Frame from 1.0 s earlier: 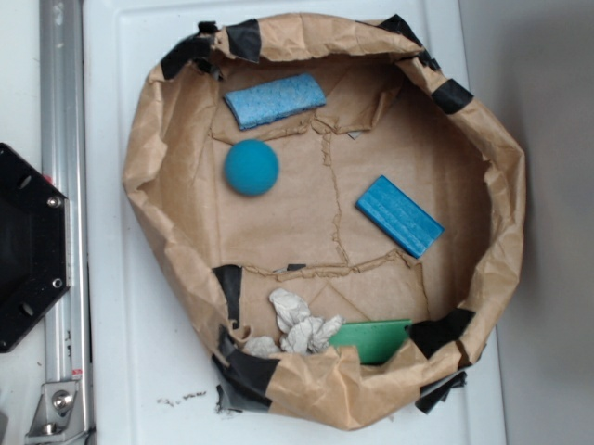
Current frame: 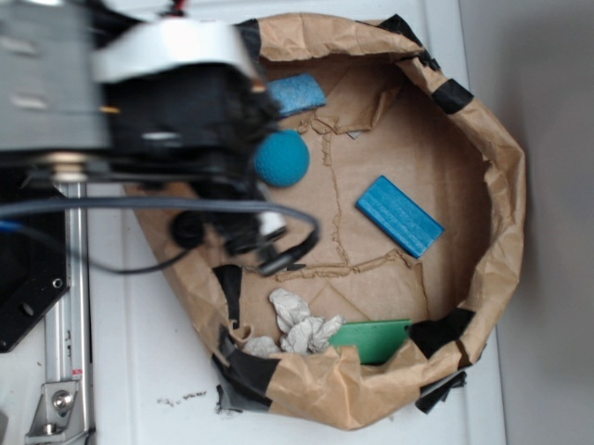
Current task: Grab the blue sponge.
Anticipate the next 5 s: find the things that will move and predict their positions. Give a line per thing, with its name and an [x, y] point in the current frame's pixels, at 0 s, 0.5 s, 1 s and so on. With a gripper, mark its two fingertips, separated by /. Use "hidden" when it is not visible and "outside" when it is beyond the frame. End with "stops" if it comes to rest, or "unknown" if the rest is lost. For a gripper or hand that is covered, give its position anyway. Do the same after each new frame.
blue sponge: [275, 100] hidden [275, 100] [275, 100] [276, 101] [278, 105] [278, 110] [273, 111] [271, 108] [285, 159] [300, 210]
teal ball: [280, 158] hidden [277, 155] hidden [277, 157] [275, 157] [276, 159] [267, 159] [263, 154] [266, 154] [269, 154]
black robot gripper: [239, 227]/[212, 134] [296, 209]/[274, 120] [281, 176]/[260, 93] [290, 159]/[265, 80] [305, 147]/[273, 75] [309, 145]/[278, 78] [306, 148]/[281, 83] [295, 147]/[274, 87] [289, 131]/[277, 93] [301, 179]/[290, 139] [313, 228]/[303, 185]

